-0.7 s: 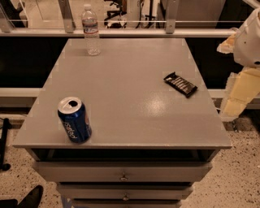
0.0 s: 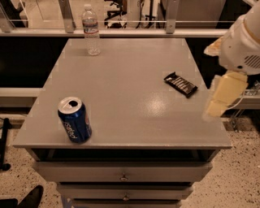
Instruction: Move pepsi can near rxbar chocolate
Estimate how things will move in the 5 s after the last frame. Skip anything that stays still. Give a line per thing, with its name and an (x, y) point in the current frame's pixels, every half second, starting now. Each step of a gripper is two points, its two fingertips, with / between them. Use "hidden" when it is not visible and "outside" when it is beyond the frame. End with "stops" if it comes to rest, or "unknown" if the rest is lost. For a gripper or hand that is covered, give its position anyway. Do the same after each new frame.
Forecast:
blue pepsi can: (75, 120) (75, 120) (75, 120) (75, 120) (75, 120) (75, 120) (74, 119) (72, 116) (80, 105) (103, 83) (121, 68)
robot gripper with yellow fingers: (206, 118)/(205, 52) (163, 117)/(168, 58) (148, 116)/(155, 60) (142, 117)/(150, 61) (115, 125)/(127, 71) (91, 131)/(107, 78) (72, 133)/(88, 89) (61, 129)/(74, 100) (71, 117)/(81, 94) (95, 95)/(104, 73) (114, 79)/(123, 58)

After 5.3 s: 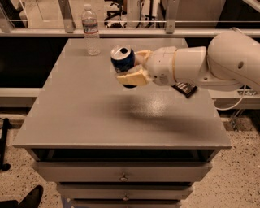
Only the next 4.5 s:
blue pepsi can: (125, 67) (156, 54) (174, 48) (185, 47) (190, 53) (190, 57) (189, 59) (187, 59) stops
robot gripper with yellow fingers: (117, 78)/(127, 56) (147, 64)/(158, 45) (165, 57)/(178, 40) (175, 55)/(189, 41) (180, 59)/(193, 47) (180, 62)/(194, 52) (178, 64)/(194, 53) (176, 66)/(199, 52) (175, 72)/(212, 48) (190, 71)/(226, 39)

